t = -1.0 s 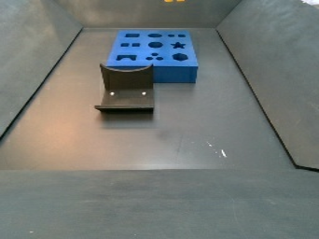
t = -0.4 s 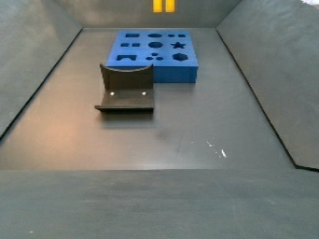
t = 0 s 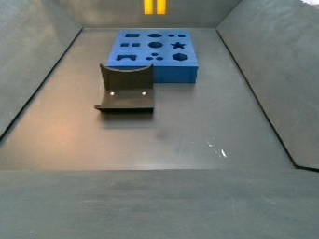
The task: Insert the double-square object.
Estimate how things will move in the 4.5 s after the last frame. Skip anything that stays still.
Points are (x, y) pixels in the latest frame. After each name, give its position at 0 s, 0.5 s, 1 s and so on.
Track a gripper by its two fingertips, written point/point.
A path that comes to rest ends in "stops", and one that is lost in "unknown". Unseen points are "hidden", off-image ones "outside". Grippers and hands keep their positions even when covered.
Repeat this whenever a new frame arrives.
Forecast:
yellow double-square peg: (155, 6) (142, 9) (134, 12) (125, 15) (128, 18) (129, 19) (130, 20) (130, 21) (126, 21) (127, 24)
robot gripper: outside outside outside outside outside outside outside (116, 6)/(139, 5) (112, 9)/(136, 8) (114, 18)/(137, 17)

